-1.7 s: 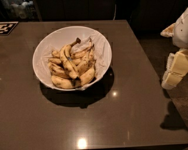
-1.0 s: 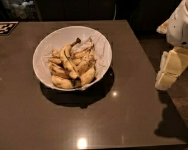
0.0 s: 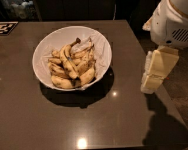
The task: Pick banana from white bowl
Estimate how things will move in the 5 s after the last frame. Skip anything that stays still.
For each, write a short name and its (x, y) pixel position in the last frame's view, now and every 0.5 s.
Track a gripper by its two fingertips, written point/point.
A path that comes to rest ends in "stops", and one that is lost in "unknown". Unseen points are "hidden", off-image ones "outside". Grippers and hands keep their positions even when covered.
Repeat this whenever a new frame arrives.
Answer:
robot gripper: (146, 92)/(144, 28) (122, 95)/(122, 30) (114, 96)/(115, 30) (114, 96)/(114, 30) (115, 96)/(115, 30) (107, 72)/(108, 17) (100, 65)/(102, 14) (94, 70)/(95, 18) (86, 75)/(87, 20) (77, 79)/(78, 22) (68, 82)/(69, 23)

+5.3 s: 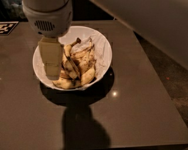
robot gripper: (53, 79)/(61, 23) (48, 77)/(62, 29) (51, 77)/(68, 36) (56, 76)/(75, 41) (63, 75)/(83, 44) (61, 76)/(81, 44) (59, 76)/(79, 45) (58, 76)/(73, 51) (60, 78)/(77, 54) (63, 78)/(79, 57) (67, 75)/(78, 60)

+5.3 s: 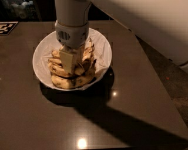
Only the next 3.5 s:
spotted yellow banana: (71, 59) (68, 56) (66, 51) (67, 48) (73, 49) (80, 50) (89, 52) (96, 54)
robot gripper: (70, 73)/(78, 62) (69, 66)/(76, 55) (70, 60)/(75, 50) (75, 56)/(78, 46) (84, 58)/(83, 47) (96, 59)/(94, 48) (107, 62)/(104, 50) (115, 64)/(112, 51)

